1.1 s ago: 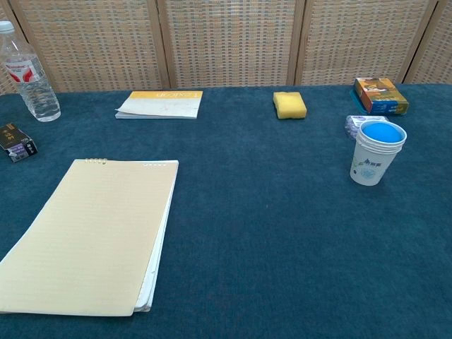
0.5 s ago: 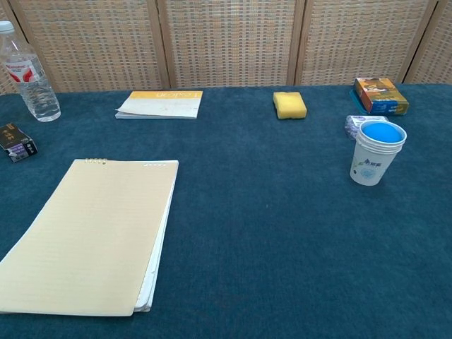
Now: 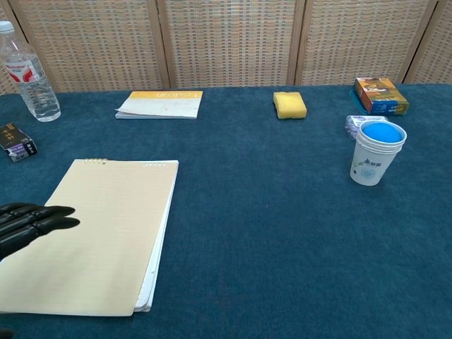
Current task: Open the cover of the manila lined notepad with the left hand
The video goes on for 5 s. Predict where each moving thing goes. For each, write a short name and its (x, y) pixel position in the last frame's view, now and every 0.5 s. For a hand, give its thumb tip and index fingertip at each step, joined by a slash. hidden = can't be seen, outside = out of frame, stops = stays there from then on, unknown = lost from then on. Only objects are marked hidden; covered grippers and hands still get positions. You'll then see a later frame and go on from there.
manila lined notepad: (89, 240) (89, 240) (89, 240) (89, 238) (89, 236) (90, 233) (92, 227) (94, 224) (95, 221) (94, 222) (93, 230)
left robot hand: (12, 333)/(79, 222) (37, 325)/(92, 225) (41, 317)/(89, 222) (41, 310)/(86, 216) (39, 303)/(85, 210) (40, 297)/(86, 207) (43, 272)/(90, 191) (65, 213)/(99, 144) (67, 217)/(102, 160) (65, 234)/(92, 210) (49, 244)/(60, 234)

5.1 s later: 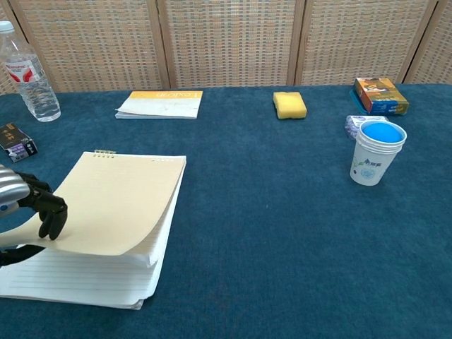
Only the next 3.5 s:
manila lined notepad: (93, 231) (84, 269) (79, 265) (88, 224) (109, 202) (117, 226) stops
left robot hand: (46, 246)/(53, 239) (8, 285)/(16, 278) outside (56, 109)/(67, 82) (125, 51)/(136, 16) (115, 53)/(133, 0) (79, 49)/(95, 0) outside

